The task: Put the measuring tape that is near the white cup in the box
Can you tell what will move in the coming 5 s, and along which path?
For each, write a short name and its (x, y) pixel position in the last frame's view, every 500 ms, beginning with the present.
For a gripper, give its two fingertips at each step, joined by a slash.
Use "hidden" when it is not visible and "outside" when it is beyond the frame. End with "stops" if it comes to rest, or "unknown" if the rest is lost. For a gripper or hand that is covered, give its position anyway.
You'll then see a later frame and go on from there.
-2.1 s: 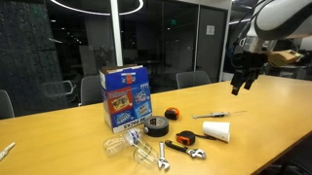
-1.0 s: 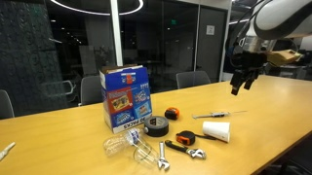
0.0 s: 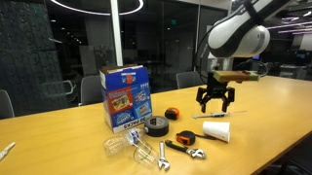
orange and black measuring tape: (186, 138) (186, 138) (186, 138) (186, 138) (186, 138) (187, 139) (189, 141) (190, 141) (191, 141) (193, 124) (189, 94)
white paper cup: (217, 131) (217, 131) (217, 131) (217, 131) (217, 131) (217, 131) (217, 131) (217, 131) (217, 131) (217, 124) (214, 118)
gripper: (223, 111)/(204, 112) (211, 121)/(192, 121) (201, 128)/(182, 127) (201, 129)/(182, 130) (198, 129)/(179, 128) (201, 135)/(183, 134) (203, 139)/(185, 138) (203, 144)/(186, 141) (201, 143)/(186, 140) (204, 129)/(189, 127) (200, 92)/(186, 92)

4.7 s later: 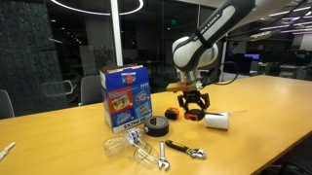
orange and black measuring tape: (194, 115) (186, 84) (171, 64) (153, 59) (141, 61) (129, 63) hidden hidden hidden hidden hidden
white paper cup: (217, 121) (212, 116) (211, 120) (212, 117) (211, 116) stops
gripper: (203, 116)/(189, 115) (196, 82)/(182, 83) (180, 65)/(165, 65) (160, 59)/(146, 59) (145, 58)/(132, 57) (136, 65)/(123, 64) (135, 66)/(120, 64) (146, 59)/(130, 59) (168, 38)/(152, 41) (182, 31)/(164, 33) (205, 45)/(184, 47)

